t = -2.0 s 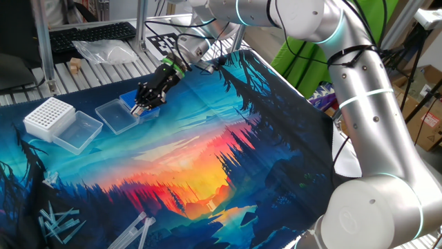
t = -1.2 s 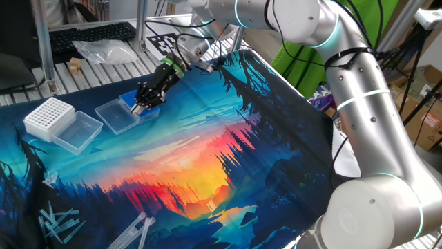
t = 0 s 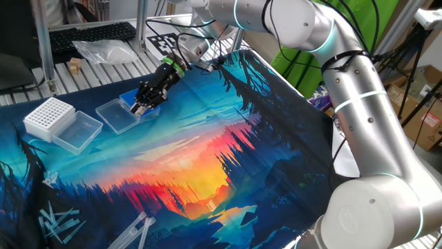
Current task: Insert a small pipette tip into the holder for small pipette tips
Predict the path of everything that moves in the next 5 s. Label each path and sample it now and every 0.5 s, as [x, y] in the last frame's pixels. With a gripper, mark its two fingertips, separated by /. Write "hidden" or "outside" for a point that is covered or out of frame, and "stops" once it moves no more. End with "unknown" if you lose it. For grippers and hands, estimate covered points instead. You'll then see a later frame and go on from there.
gripper: [132, 115]/[136, 117] [133, 112]/[136, 114] [132, 110]/[135, 113] [131, 111]/[134, 113] [133, 110]/[133, 110] [132, 110]/[132, 110] [130, 109]/[130, 109] [131, 107]/[131, 107] stops

